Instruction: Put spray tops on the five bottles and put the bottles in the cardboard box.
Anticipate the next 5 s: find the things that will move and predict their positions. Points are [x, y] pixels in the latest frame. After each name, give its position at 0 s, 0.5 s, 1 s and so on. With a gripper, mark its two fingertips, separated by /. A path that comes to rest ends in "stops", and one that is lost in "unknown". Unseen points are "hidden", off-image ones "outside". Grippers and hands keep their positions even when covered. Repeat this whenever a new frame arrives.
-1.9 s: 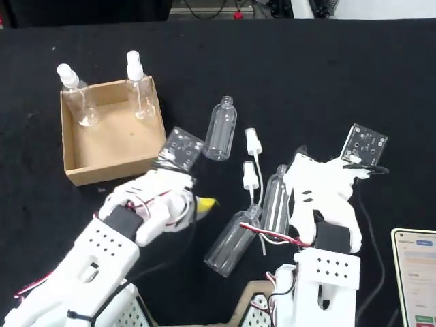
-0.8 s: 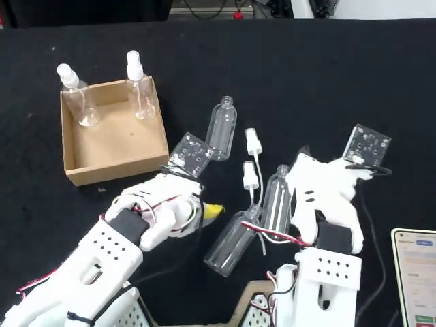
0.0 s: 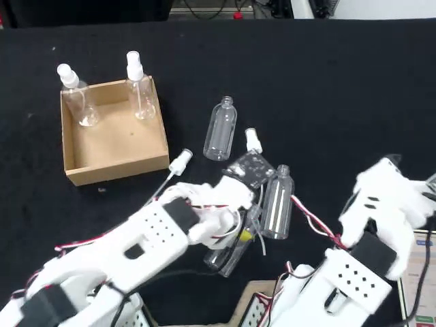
clear plastic bottle: [232, 242] [228, 240] [211, 232] [170, 234] [154, 257] [154, 257] [154, 256] [152, 252] [140, 242] [116, 228] [97, 217]
left gripper: [225, 213]/[253, 238] [219, 221]/[254, 240] [204, 223]/[230, 243] [165, 224]/[186, 245] [152, 239]/[169, 266] [155, 245]/[176, 273] [161, 243]/[181, 270] [160, 241]/[177, 267] [144, 230]/[164, 248] [113, 210]/[140, 220] [88, 195]/[120, 198]
right gripper: [392, 156]/[399, 156] [398, 160]/[405, 161] [381, 153]/[388, 153] [361, 152]/[367, 152] [326, 151]/[332, 150] [325, 151]/[331, 150] [324, 152]/[330, 151] [318, 151]/[324, 150] [286, 150]/[295, 150] [230, 152]/[246, 152] [183, 153]/[206, 155]

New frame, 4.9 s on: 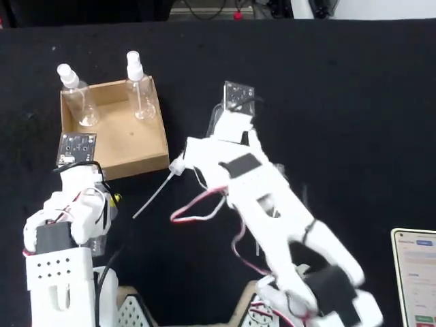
clear plastic bottle: [97, 217] [97, 217] [97, 217] [97, 217] [97, 217] [97, 217] [97, 217] [97, 217] [125, 215] [164, 181] [176, 167]
white spray top with tube: [171, 174] [171, 174] [170, 174] [169, 176] [172, 178] [196, 190] [199, 192] [202, 195] [220, 161] [238, 91] [230, 68]
left gripper: [88, 195]/[120, 198] [88, 195]/[120, 198] [88, 195]/[120, 198] [88, 195]/[120, 198] [88, 195]/[120, 198] [88, 195]/[120, 198] [88, 195]/[120, 198] [88, 195]/[120, 198] [119, 194]/[151, 202] [157, 162]/[192, 174] [170, 145]/[204, 158]
right gripper: [185, 153]/[207, 154] [177, 154]/[200, 160] [173, 156]/[194, 166] [174, 159]/[190, 172] [175, 163]/[188, 171] [187, 173]/[202, 173] [189, 176]/[204, 175] [191, 180]/[206, 177] [211, 139]/[228, 138] [228, 75]/[252, 79] [219, 52]/[246, 55]

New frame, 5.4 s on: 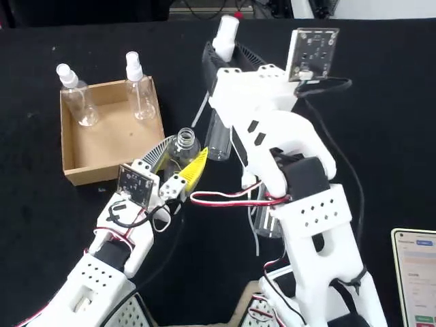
clear plastic bottle: [180, 159] [180, 159] [180, 159] [180, 159] [180, 160] [180, 160] [180, 160] [180, 159] [180, 159] [180, 159] [157, 150]
white spray top with tube: [218, 60] [216, 60] [201, 76] [189, 102] [189, 126] [188, 137] [184, 139] [183, 142] [181, 143] [181, 143] [158, 132]
left gripper: [174, 136]/[208, 147] [174, 136]/[208, 147] [174, 136]/[208, 147] [174, 136]/[208, 147] [175, 136]/[208, 148] [175, 137]/[208, 149] [174, 136]/[207, 149] [174, 136]/[208, 147] [174, 136]/[208, 147] [174, 136]/[208, 147] [149, 128]/[184, 135]
right gripper: [208, 42]/[236, 42] [205, 43]/[233, 41] [189, 60]/[217, 56] [176, 89]/[203, 83] [179, 115]/[206, 109] [178, 127]/[205, 121] [172, 134]/[198, 125] [172, 136]/[196, 124] [178, 109]/[189, 105] [184, 104]/[191, 102] [242, 110]/[248, 107]

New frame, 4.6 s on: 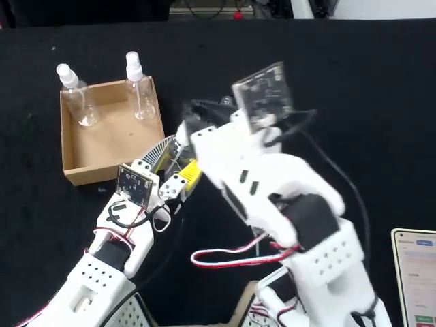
clear plastic bottle: [180, 159] [151, 148] [107, 136] [90, 114] [88, 101] [98, 107] [102, 110] [103, 111] stops
white spray top with tube: [181, 143] [153, 129] [104, 118] [84, 94] [82, 80] [93, 87] [98, 91] [99, 92] stops
left gripper: [174, 136]/[208, 147] [143, 127]/[178, 132] [92, 119]/[127, 116] [71, 98]/[110, 92] [69, 84]/[108, 77] [82, 91]/[117, 84] [88, 96]/[120, 89] [90, 97]/[121, 90] stops
right gripper: [185, 104]/[192, 102] [256, 111]/[262, 108] [242, 142]/[248, 139] [229, 155]/[235, 152] [221, 160]/[227, 158] stops

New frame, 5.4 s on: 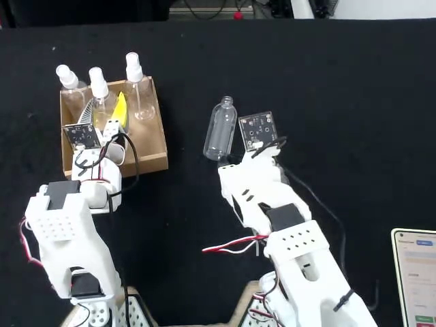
white spray top with tube: [101, 95] [102, 96] [104, 101] [105, 104] [103, 104] [102, 104] stops
left gripper: [93, 99]/[122, 92] [93, 99]/[124, 92] [94, 100]/[129, 93] [93, 101]/[130, 94] [91, 101]/[128, 95] [90, 102]/[126, 96] [89, 103]/[125, 96] [89, 103]/[125, 96] [86, 105]/[122, 97] [87, 112]/[124, 103] [87, 116]/[123, 108]

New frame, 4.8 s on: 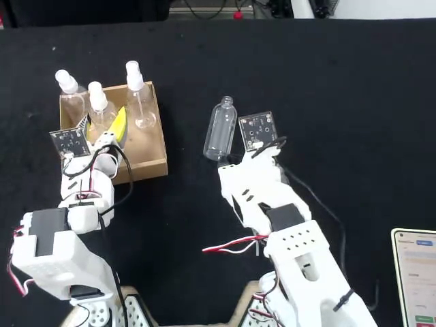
left gripper: [87, 114]/[124, 106] [86, 119]/[123, 111] [81, 120]/[119, 111] [84, 126]/[124, 117] [120, 134]/[162, 132] [171, 136]/[212, 142] [198, 134]/[239, 143] [202, 133]/[241, 143] [201, 135]/[235, 145] [203, 135]/[232, 147] [204, 136]/[230, 149]
right gripper: [221, 159]/[227, 157] [221, 159]/[227, 157] [221, 159]/[227, 157] [229, 157]/[235, 155] [262, 149]/[268, 146] [295, 141]/[301, 139] [307, 139]/[314, 137] stops

